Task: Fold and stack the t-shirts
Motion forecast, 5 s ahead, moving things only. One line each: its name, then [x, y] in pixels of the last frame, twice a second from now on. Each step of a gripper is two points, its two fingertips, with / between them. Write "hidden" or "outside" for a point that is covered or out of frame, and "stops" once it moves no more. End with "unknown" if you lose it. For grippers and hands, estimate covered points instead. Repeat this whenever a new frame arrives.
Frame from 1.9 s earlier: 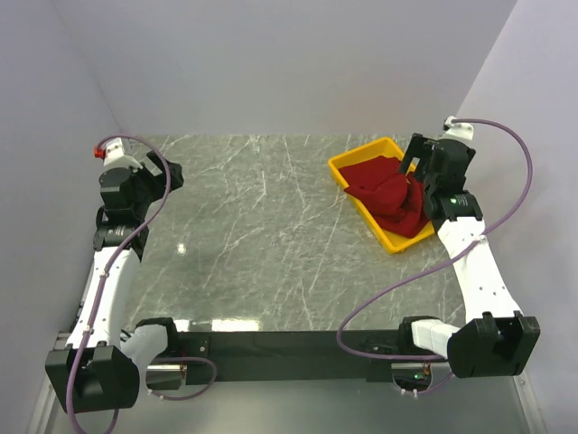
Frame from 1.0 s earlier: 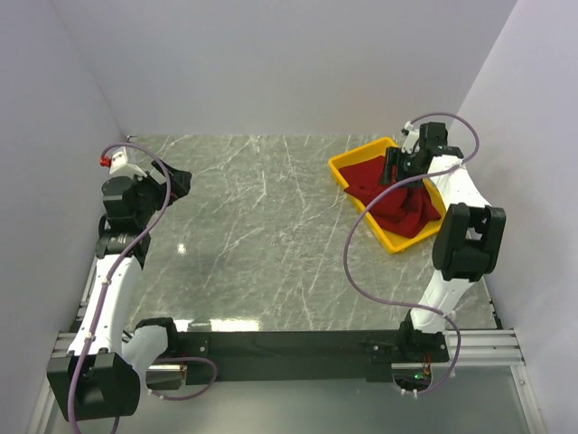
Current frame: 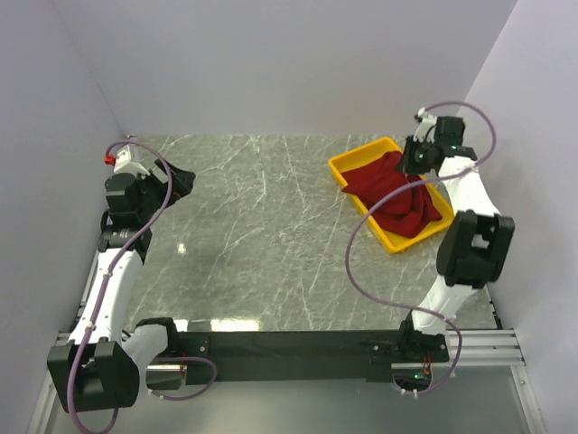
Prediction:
red t-shirt: [392, 193] [365, 121] [307, 178] [286, 223] [276, 265] [275, 266] [273, 263] [257, 240] [245, 223] stops
robot's left gripper: [170, 186]/[193, 174] [172, 177]/[196, 168] [153, 171]/[182, 165] [148, 177]/[179, 171] [169, 203]/[192, 191] [224, 258]/[240, 241] [234, 265]/[239, 260] [211, 181]/[211, 181] [175, 175]/[190, 161] [189, 233]/[203, 220] [200, 238]/[208, 226]
robot's right gripper: [396, 168]/[396, 168] [384, 61]/[384, 61] [326, 92]/[326, 92] [276, 177]/[276, 176] [303, 226]/[309, 206] [315, 253]/[317, 233] [312, 251]/[314, 232] [318, 244]/[322, 224] [316, 239]/[320, 220] [302, 233]/[308, 221] [291, 260]/[289, 244]

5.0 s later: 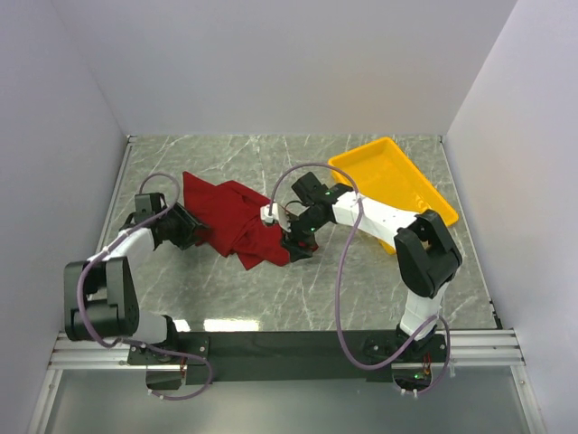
red t-shirt: [245, 223] [245, 223] [245, 223] [243, 221] [225, 196] [201, 184] [199, 176] [219, 163] [220, 123] [250, 208] [247, 224]
robot's left gripper: [201, 237]/[209, 226] [210, 236]/[212, 233] [207, 219]/[207, 219] [176, 177]/[176, 177] [137, 123]/[137, 123] [75, 106]/[75, 106] [48, 88]/[48, 88] [109, 57]/[109, 57] [96, 64]/[96, 64] [180, 238]/[180, 238] [162, 236]/[173, 219]
robot's right gripper: [290, 260]/[289, 244] [285, 262]/[282, 245] [278, 256]/[278, 254] [288, 218]/[288, 218] [312, 176]/[312, 176] [332, 139]/[332, 139] [342, 125]/[342, 125] [329, 82]/[329, 82] [338, 115]/[338, 115] [337, 219]/[337, 219] [339, 221]/[342, 207]

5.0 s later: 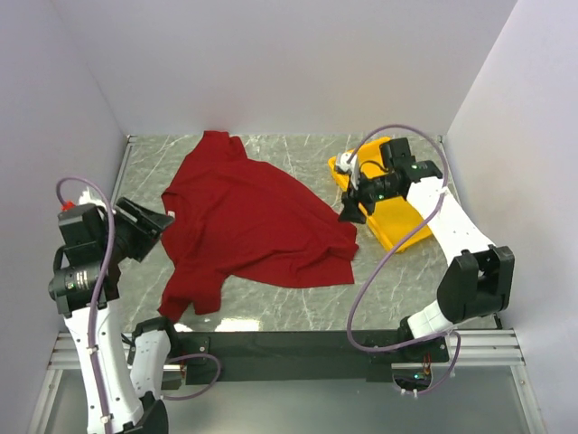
red t-shirt: [247, 225] [247, 225] [247, 225] [247, 225] [246, 225] [246, 226] [247, 233] [247, 236] [241, 239] [233, 241] [233, 241]
robot's left gripper: [160, 234]/[171, 216] [172, 188]/[184, 175] [176, 154]/[190, 145] [183, 163]/[193, 157] [184, 164]/[188, 162] [178, 188]/[178, 188] [161, 210]/[161, 210] [162, 209]/[162, 209] [164, 205]/[164, 205] stops
robot's right gripper: [338, 219]/[342, 204] [325, 193]/[332, 184] [320, 194]/[329, 187] [321, 192]/[330, 186] [320, 193]/[330, 187] [320, 192]/[330, 186] [317, 200]/[326, 193] [318, 204]/[318, 204] [287, 237]/[287, 225] [305, 211]/[309, 198] [280, 249]/[282, 236]

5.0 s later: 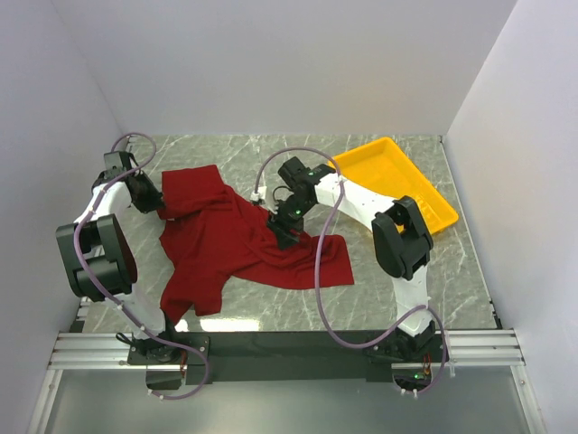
red t-shirt: [233, 241] [233, 241] [244, 241] [245, 233] [241, 220] [242, 207] [241, 220] [243, 243] stops
robot's left gripper: [165, 204]/[165, 204] [166, 202]/[166, 202] [157, 189]/[157, 189] [141, 175]/[141, 175] [121, 157]/[121, 157] [117, 147]/[117, 147] [125, 154]/[125, 154] [185, 253]/[185, 253] [158, 245]/[167, 232] [176, 250]/[186, 239] [180, 256]/[186, 248]
robot's right gripper: [280, 249]/[282, 236] [284, 243]/[284, 241] [300, 191]/[300, 191] [327, 159]/[327, 159] [348, 137]/[348, 137] [356, 119]/[356, 119] [351, 148]/[351, 148] [354, 216]/[354, 216] [349, 212]/[349, 212] stops

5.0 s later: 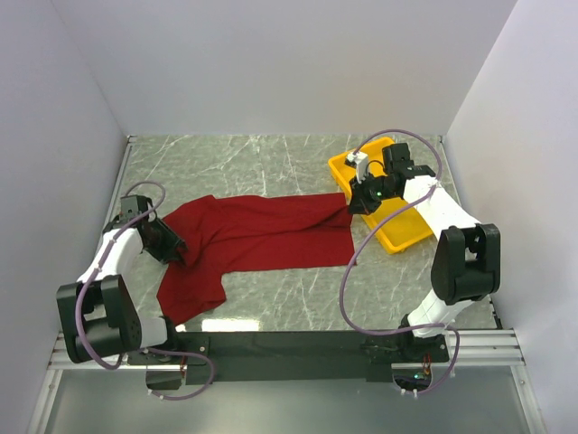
red t-shirt: [243, 244] [241, 243] [231, 201] [222, 113] [206, 100] [220, 169] [233, 230] stops
robot's left gripper: [180, 256]/[186, 248] [176, 229]/[176, 229] [111, 125]/[111, 125] [34, 41]/[34, 41] outside [13, 65]/[13, 65] [124, 165]/[124, 165] [139, 158]/[139, 158] [133, 163]/[144, 151] [130, 182]/[142, 163] [166, 286]/[174, 266]
robot's right gripper: [349, 211]/[349, 211] [350, 207]/[350, 207] [353, 117]/[353, 117] [403, 25]/[403, 25] outside [381, 65]/[381, 65] [327, 140]/[327, 140] [305, 133]/[305, 133] [302, 140]/[318, 132] [316, 191]/[318, 168] [340, 270]/[339, 251]

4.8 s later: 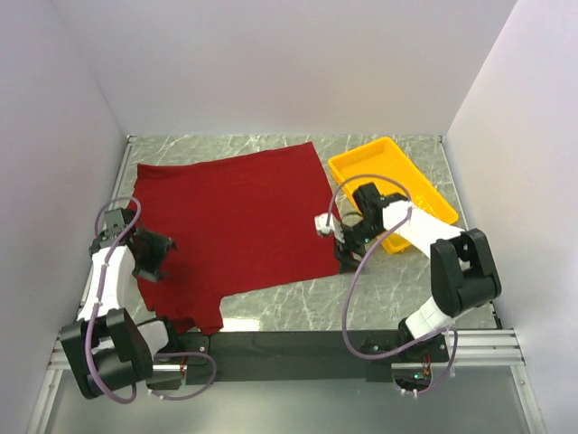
red t-shirt: [232, 229] [232, 229] [232, 229] [235, 231] [239, 234] [243, 237] stops
robot's left gripper: [167, 272]/[176, 251] [169, 299]/[179, 283] [175, 297]/[179, 292] [177, 294]/[177, 294] [161, 294]/[172, 280] [141, 224]/[161, 207] [145, 192]/[163, 184] [143, 175]/[157, 171] [150, 178]/[160, 175] stops
robot's right gripper: [338, 271]/[335, 251] [340, 269]/[339, 253] [338, 269]/[338, 266] [344, 273]/[344, 273] [352, 281]/[352, 281] [344, 246]/[343, 227] [306, 165]/[315, 159] [312, 160]/[323, 156] stops

